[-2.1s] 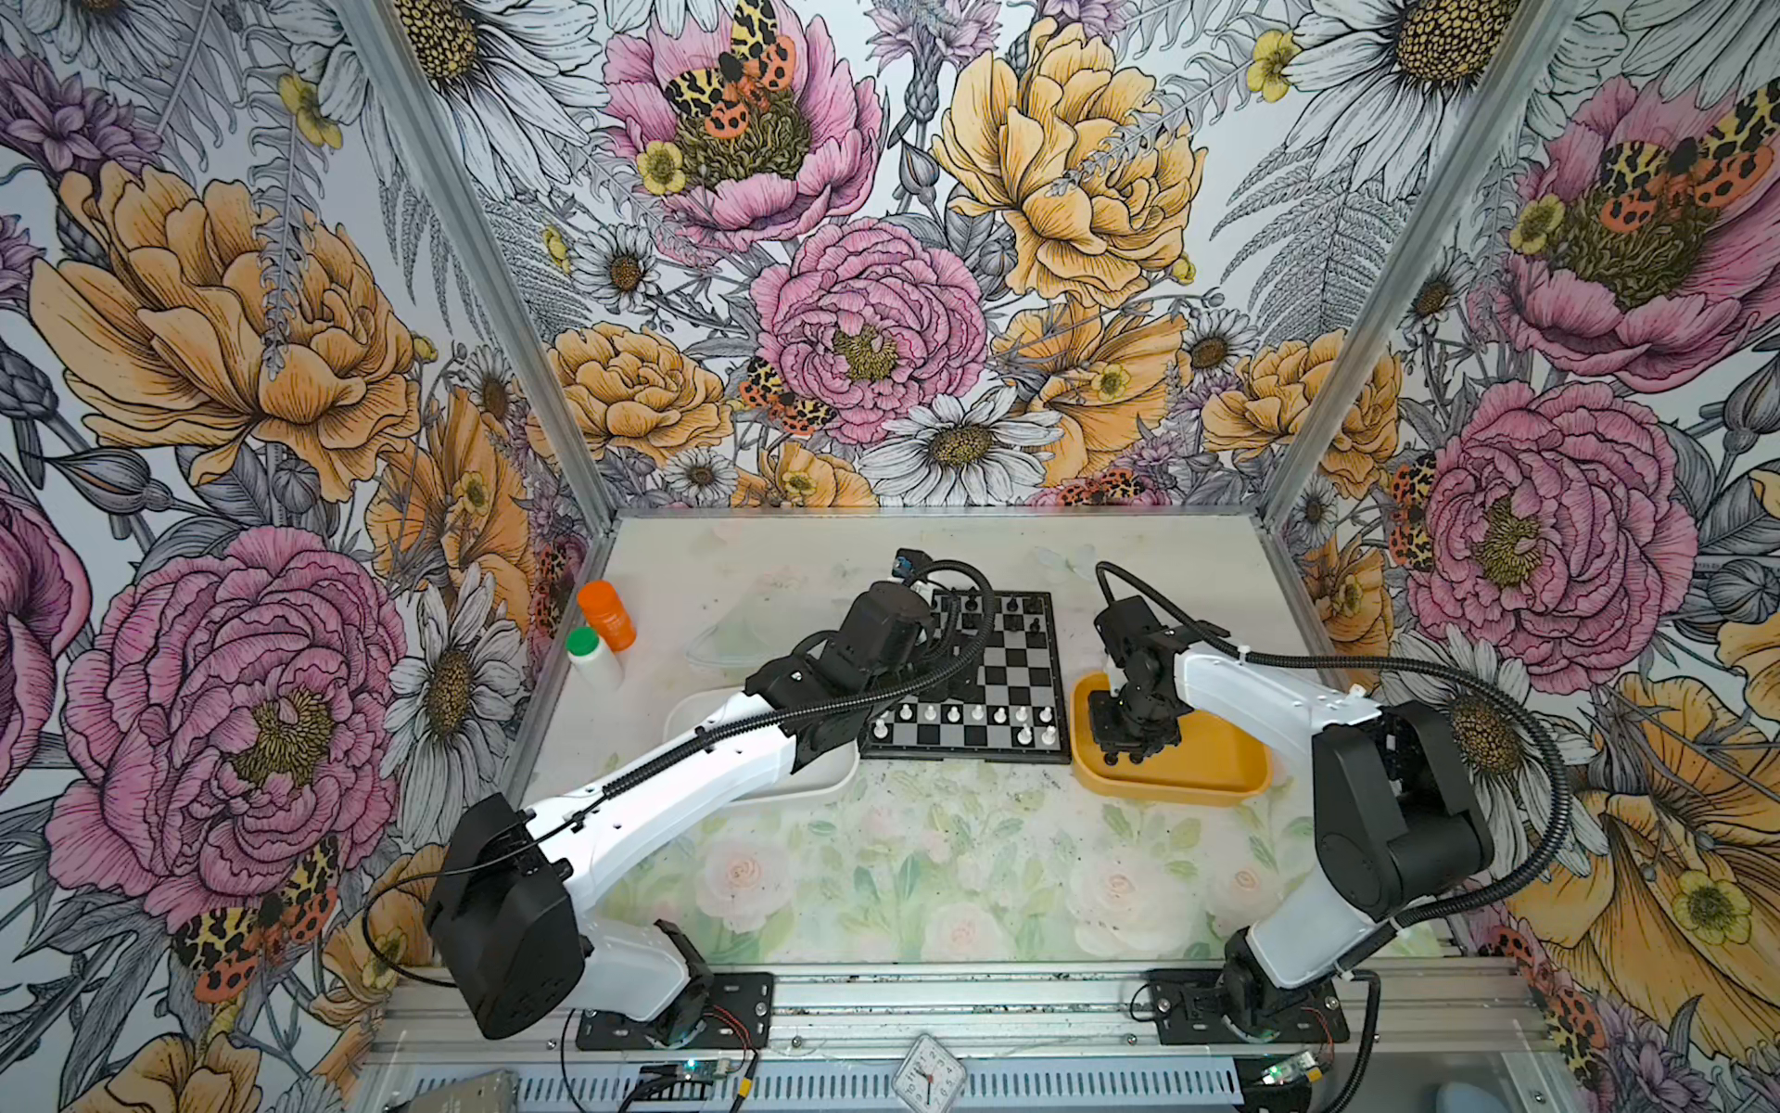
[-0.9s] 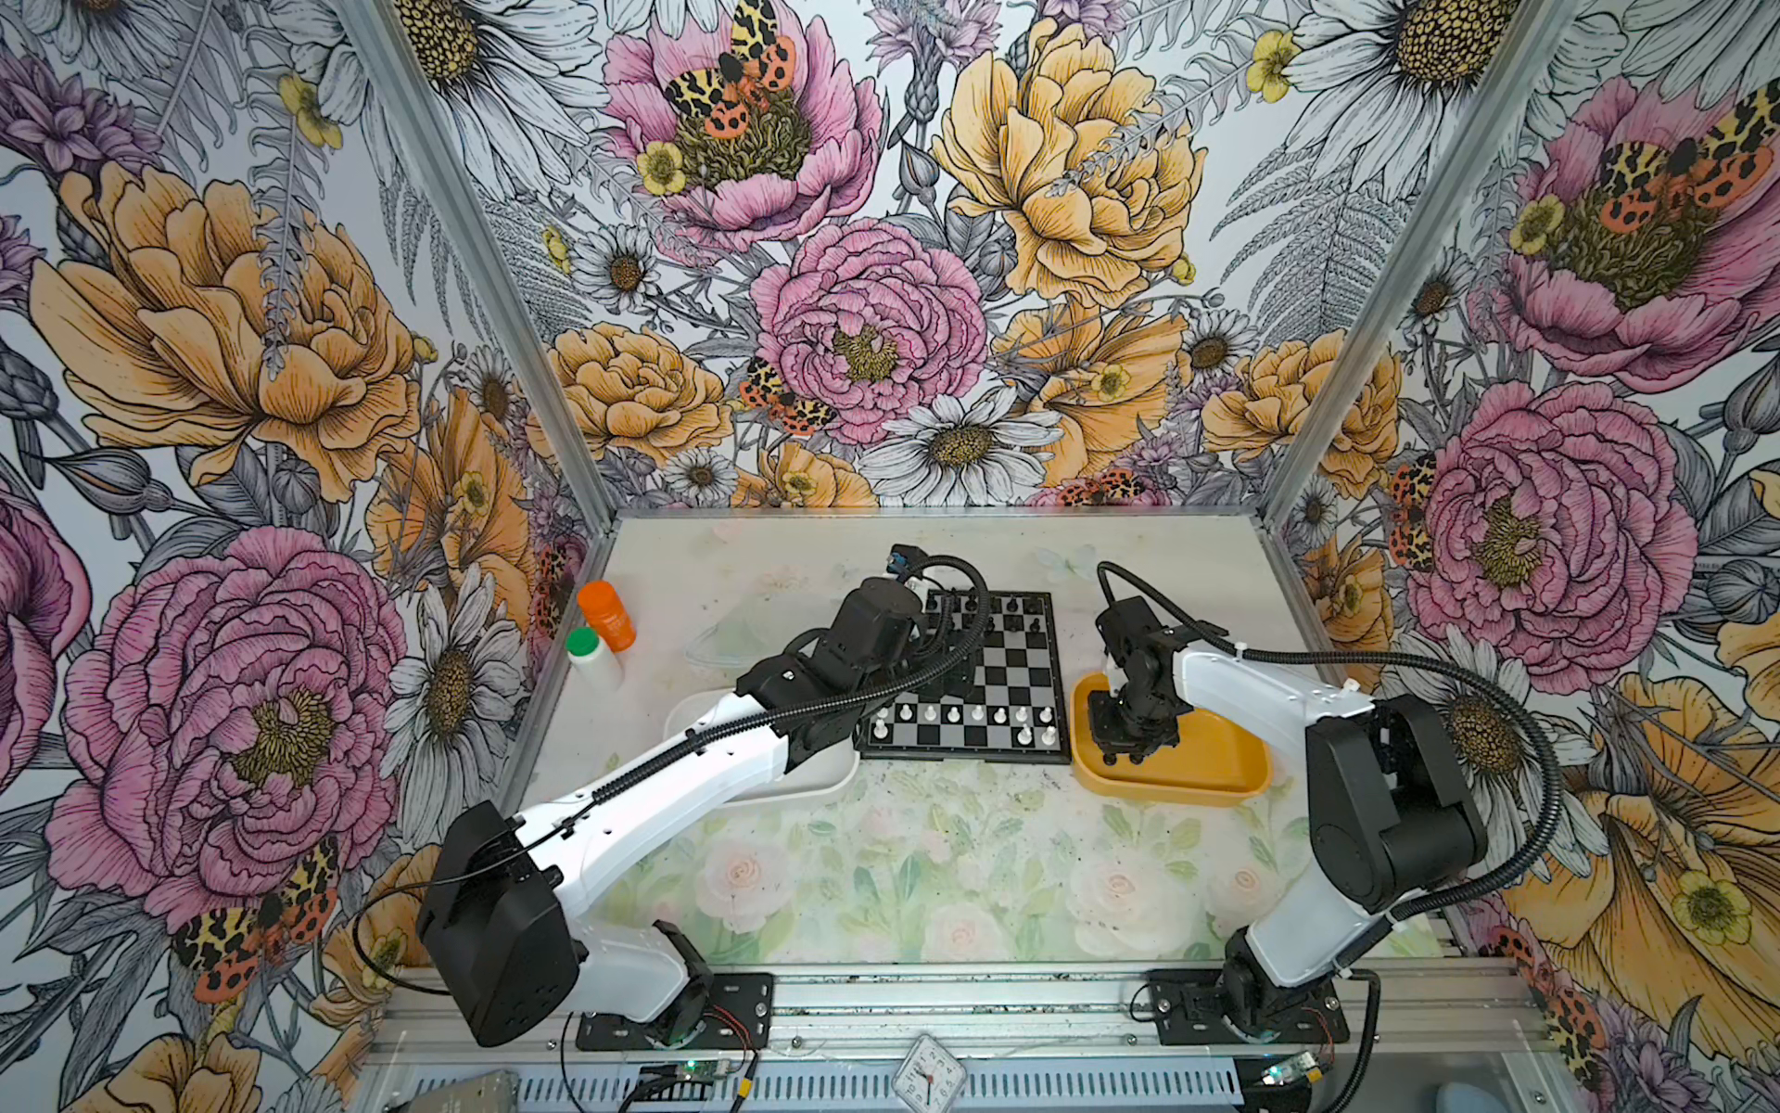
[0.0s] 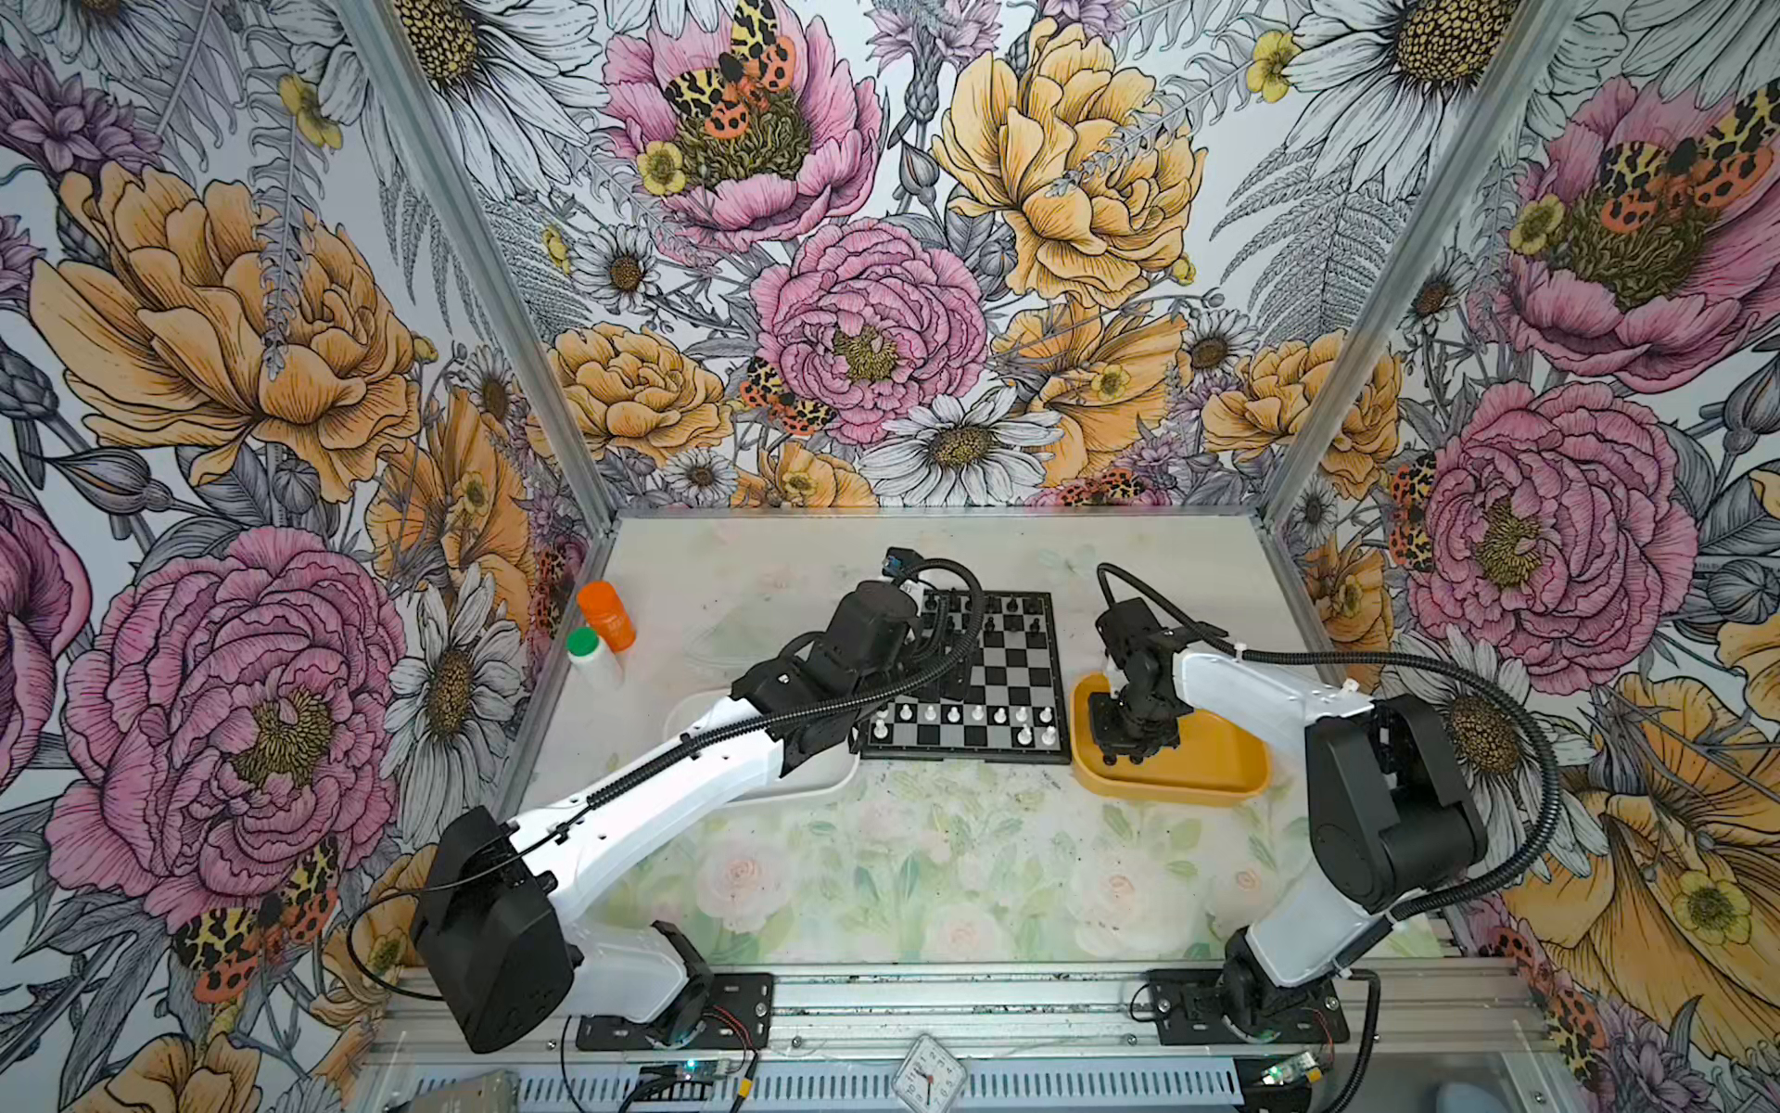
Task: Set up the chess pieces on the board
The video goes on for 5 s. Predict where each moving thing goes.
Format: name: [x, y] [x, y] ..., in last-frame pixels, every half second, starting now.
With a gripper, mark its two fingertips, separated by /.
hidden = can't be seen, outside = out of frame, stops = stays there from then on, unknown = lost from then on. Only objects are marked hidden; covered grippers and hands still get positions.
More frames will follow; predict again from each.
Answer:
black chess pawn: [1110, 757] [1110, 757] [1110, 757] [1105, 726] [1073, 651] [1013, 616] [947, 593] hidden hidden hidden hidden
left gripper: [968, 665]/[965, 690] [965, 665]/[962, 690] [961, 667]/[955, 692] [955, 663]/[949, 688] [912, 649]/[906, 674] [876, 625]/[870, 651] [844, 600]/[839, 627] [830, 587]/[824, 614] [824, 579]/[818, 607] stops
right gripper: [1104, 754]/[1118, 754] [1104, 754]/[1115, 754] [1104, 754]/[1115, 754] [1100, 723]/[1111, 723] [1067, 648]/[1079, 648] [1007, 613]/[1018, 614] [941, 591]/[952, 593] [902, 587]/[913, 589] [891, 592]/[902, 594] stops

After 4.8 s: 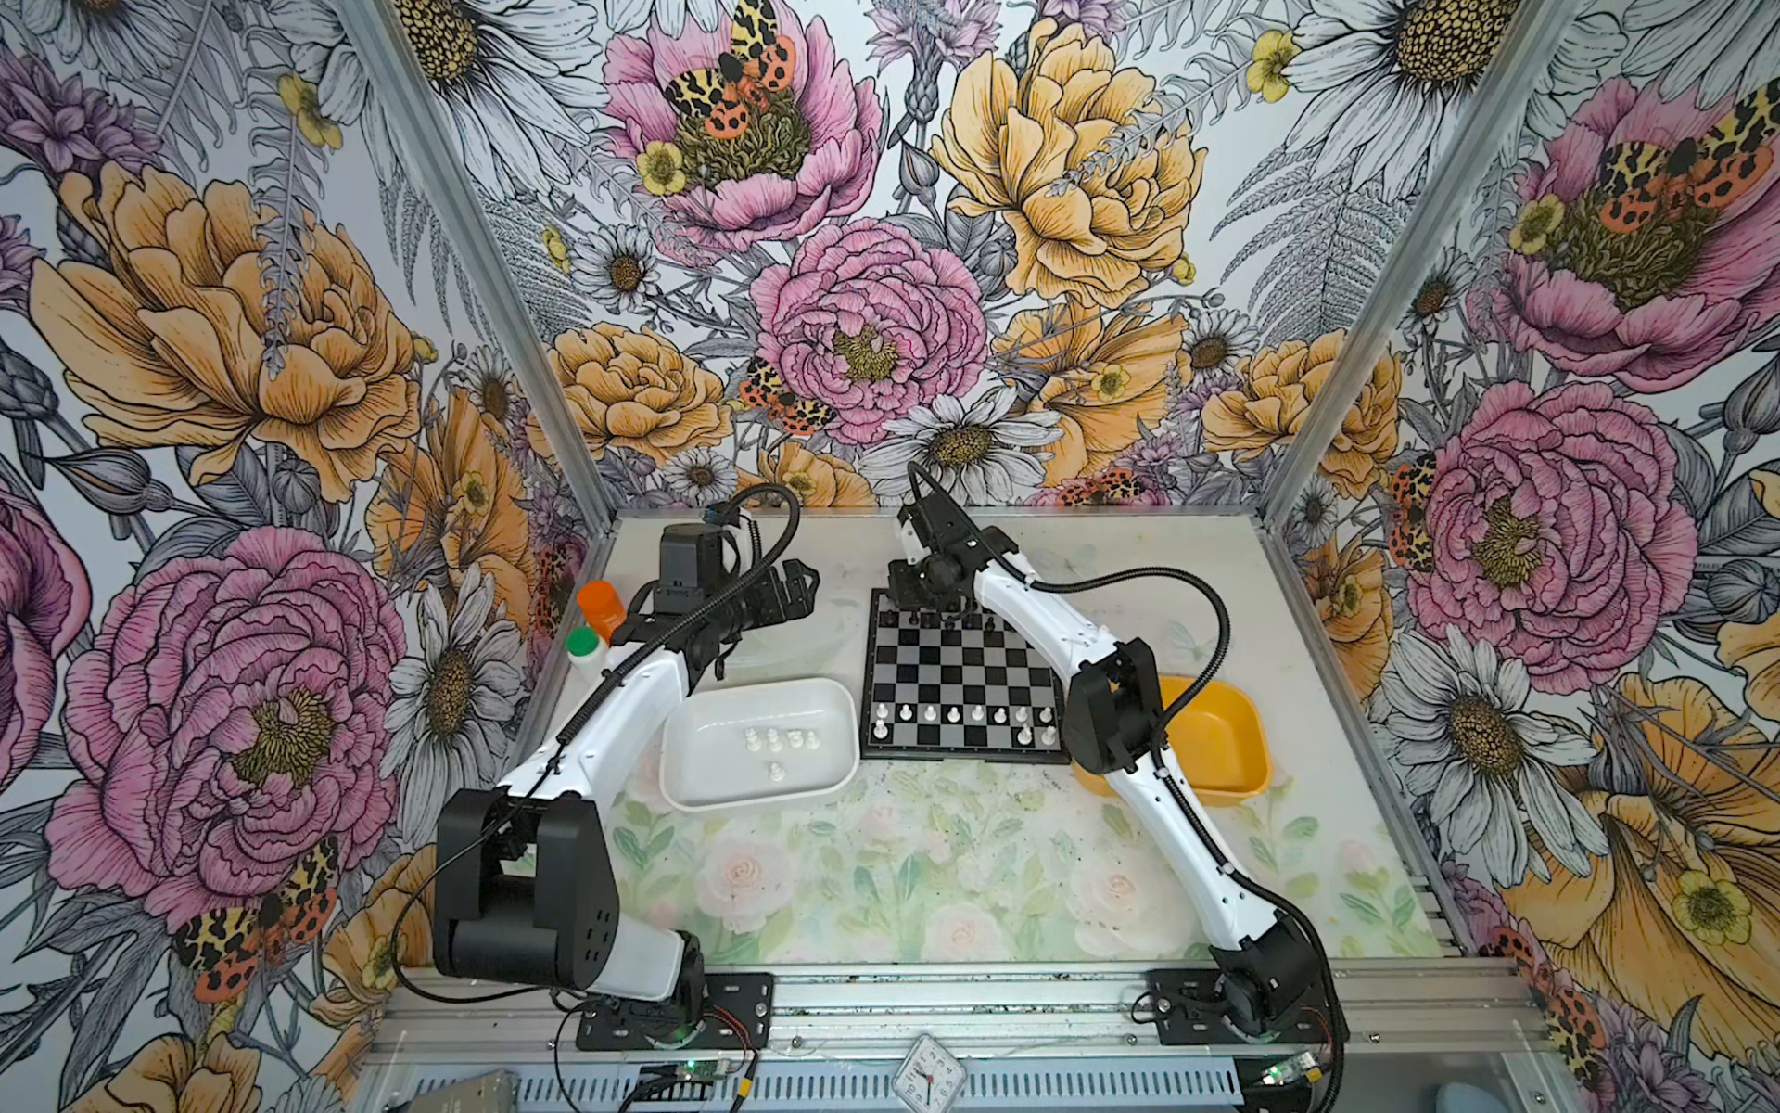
black chess pawn: hidden hidden hidden hidden [939, 583] [978, 602] [976, 612] [1000, 626] [1079, 679] [1093, 721] [1100, 731]
left gripper: [818, 576]/[812, 604] [818, 576]/[812, 604] [818, 576]/[812, 604] [829, 581]/[822, 608] [864, 591]/[855, 616] [917, 596]/[910, 621] [943, 602]/[938, 627] [945, 608]/[940, 633] [957, 601]/[951, 626] [971, 598]/[965, 623] [978, 597]/[970, 622]
right gripper: [890, 604]/[901, 607] [890, 600]/[901, 602] [890, 595]/[901, 598] [900, 586]/[911, 590] [934, 577]/[944, 584] [975, 597]/[981, 605] [973, 607]/[979, 615] [997, 620]/[1003, 628] [1076, 673]/[1085, 682] [1087, 715]/[1099, 721] [1087, 715]/[1104, 722]

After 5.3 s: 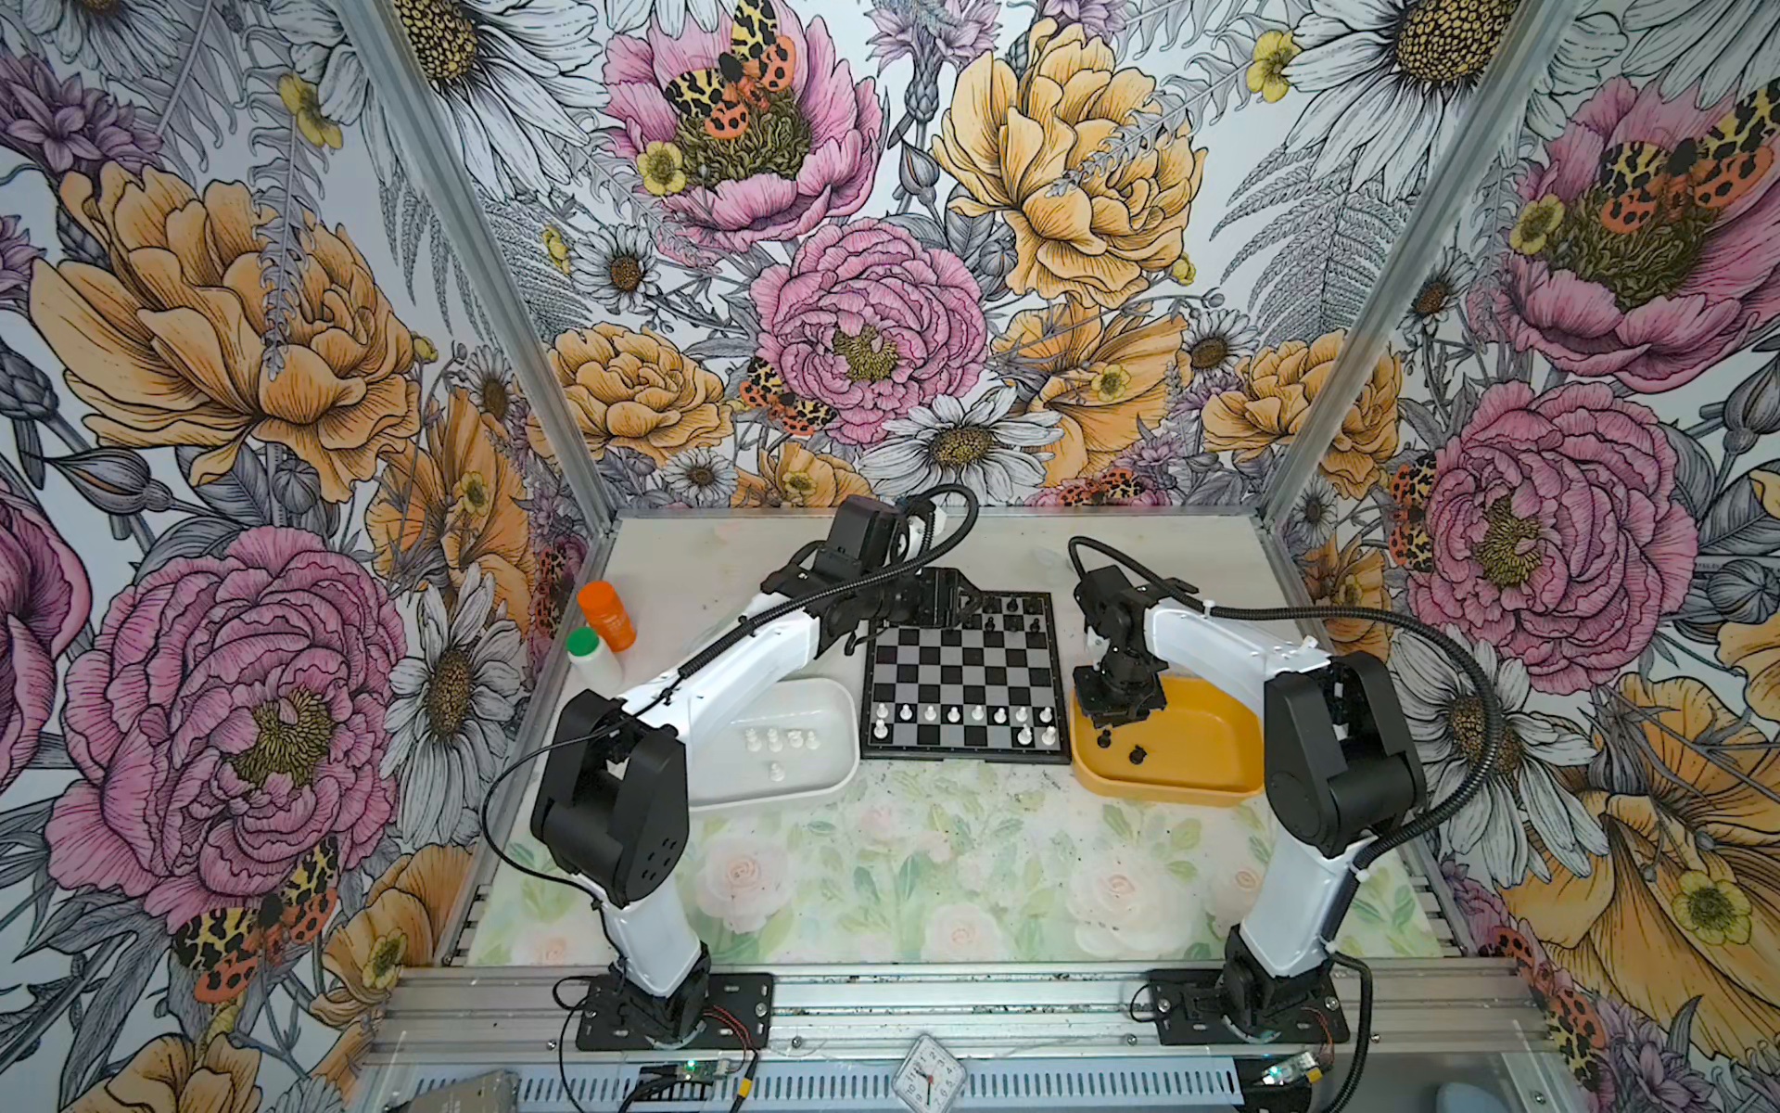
left gripper: [982, 595]/[973, 620] [1012, 573]/[996, 601] [1115, 710]/[1099, 723] [1120, 733]/[1101, 742] stops
right gripper: [1087, 715]/[1107, 723] [1112, 657]/[1129, 662] [1221, 679]/[1240, 687] [1228, 700]/[1247, 708] [1238, 706]/[1258, 715] stops

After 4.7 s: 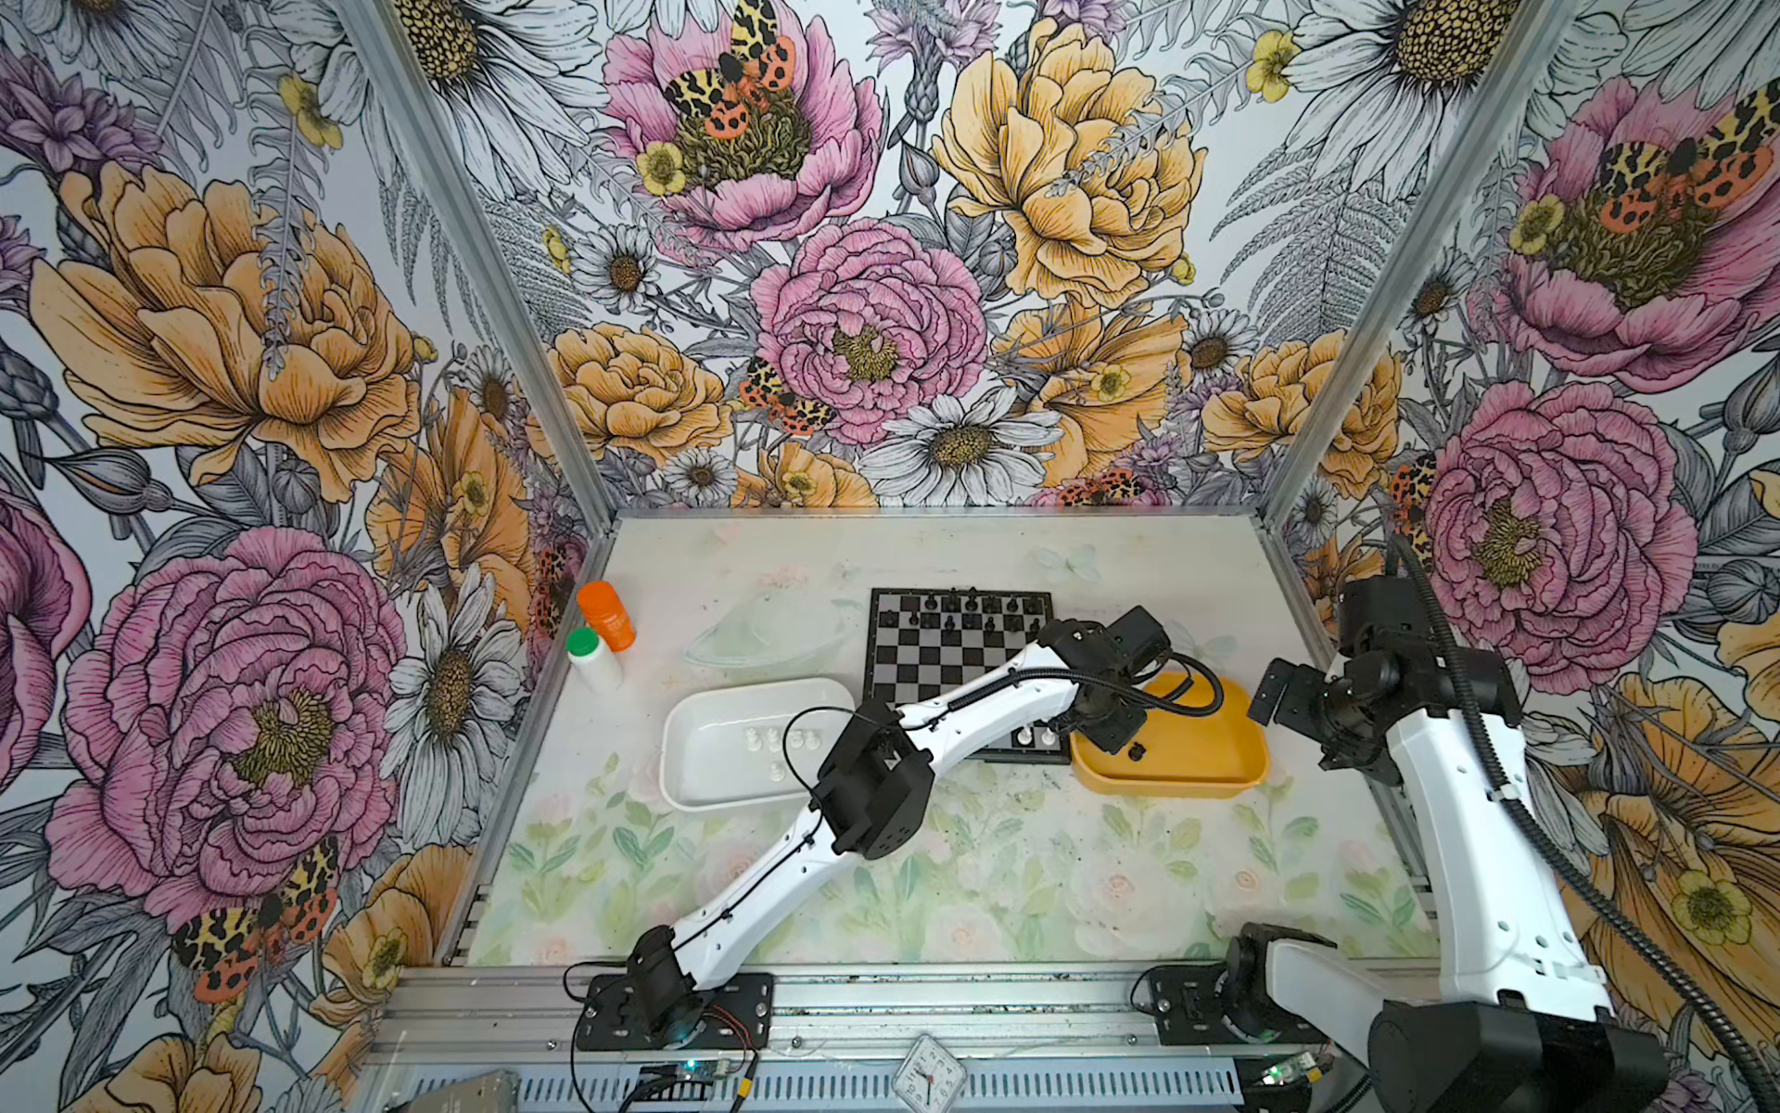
left gripper: [1115, 746]/[1099, 746] [1113, 746]/[1101, 746] [1112, 746]/[1101, 746] [1112, 746]/[1101, 746] [1112, 746]/[1101, 746] [1112, 738]/[1101, 738] [1108, 702]/[1097, 702] [1084, 661]/[1072, 661] [1006, 611]/[995, 611] [932, 587]/[921, 587] [910, 594]/[899, 594]
right gripper: [1249, 715]/[1268, 723] [1249, 715]/[1268, 723] [1249, 715]/[1268, 723] [1249, 717]/[1268, 725] [1249, 718]/[1268, 726] [1248, 717]/[1268, 726] [1247, 714]/[1266, 722] [1231, 699]/[1250, 707] [1179, 665]/[1197, 673] [1127, 634]/[1144, 643] [1113, 618]/[1130, 626]

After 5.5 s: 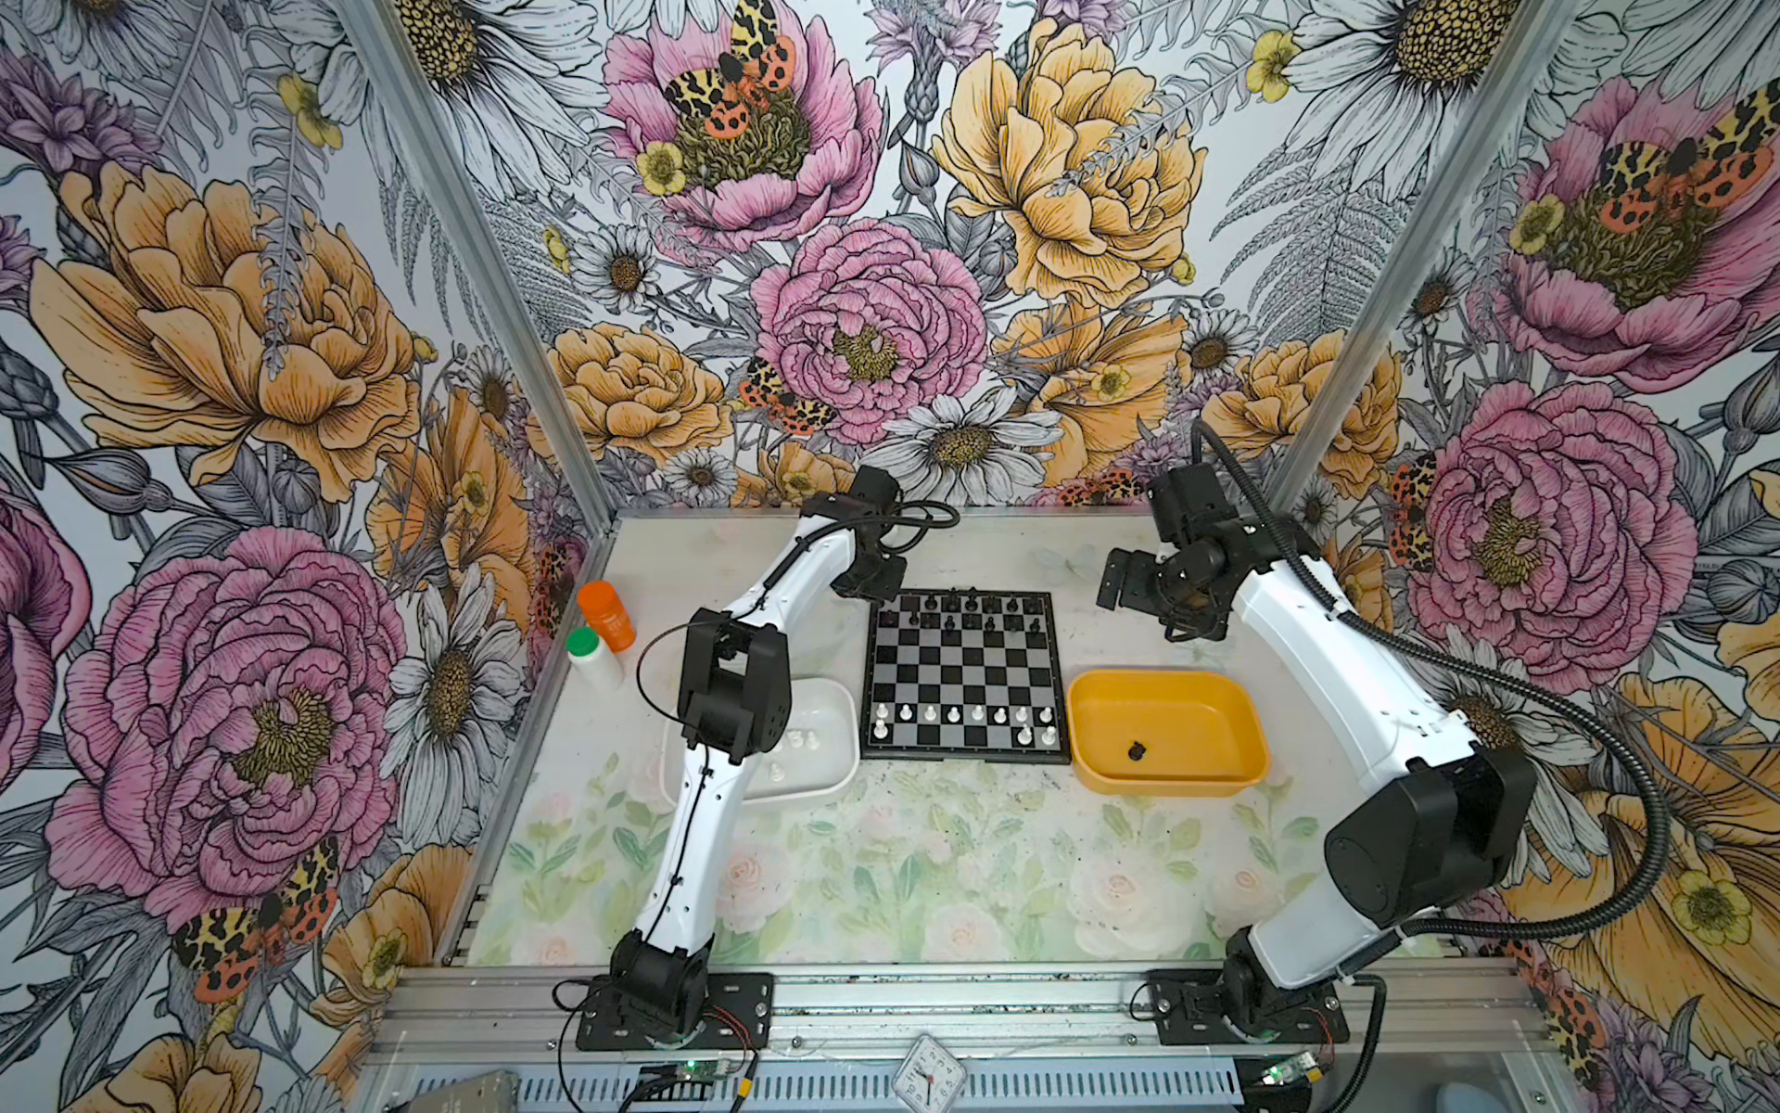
left gripper: [887, 601]/[876, 601] [892, 600]/[880, 600] [896, 601]/[882, 601] [908, 598]/[891, 598] [964, 607]/[947, 607] [1093, 671]/[1077, 668] [1141, 738]/[1124, 735] [1143, 747]/[1126, 744] stops
right gripper: [1099, 601]/[1115, 609] [1099, 601]/[1115, 609] [1099, 601]/[1115, 609] [1108, 602]/[1125, 610] [1149, 620]/[1166, 628] [1226, 673]/[1246, 682] [1250, 698]/[1269, 706] [1252, 704]/[1271, 712] [1252, 706]/[1271, 714] [1255, 715]/[1275, 724] [1260, 725]/[1279, 735]

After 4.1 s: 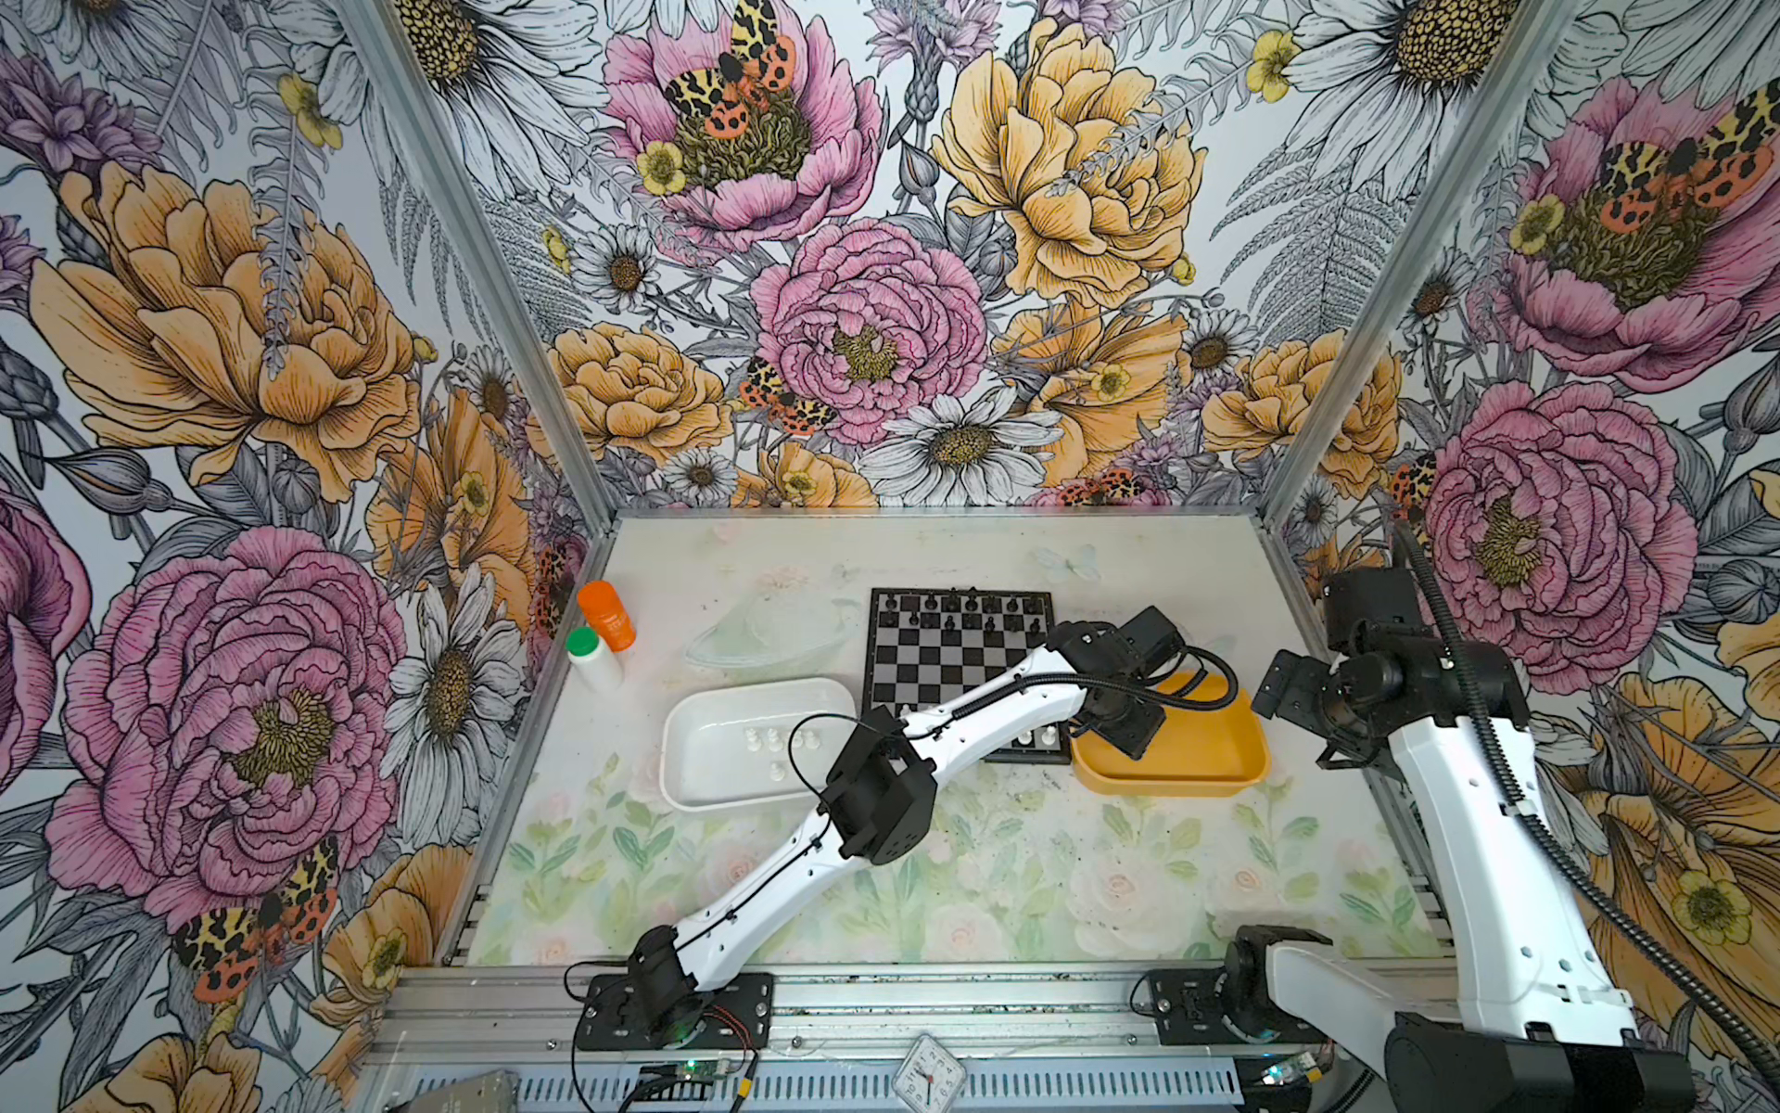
left gripper: [1143, 754]/[1126, 751] [1144, 758]/[1128, 755] [1145, 761]/[1130, 759] [1146, 765]/[1132, 762] [1144, 762]/[1132, 759] [1143, 760]/[1132, 757] [1142, 757]/[1131, 755] [1135, 746]/[1124, 743] [1118, 723]/[1107, 721] [1076, 654]/[1065, 651] [999, 608]/[988, 607]
right gripper: [1252, 707]/[1271, 715] [1256, 717]/[1276, 726] [1261, 727]/[1280, 737] [1265, 737]/[1285, 748] [1265, 734]/[1285, 745] [1265, 732]/[1285, 743] [1265, 731]/[1285, 742] [1263, 729]/[1282, 740] [1260, 726]/[1279, 737] [1227, 704]/[1246, 712] [1169, 658]/[1186, 667]

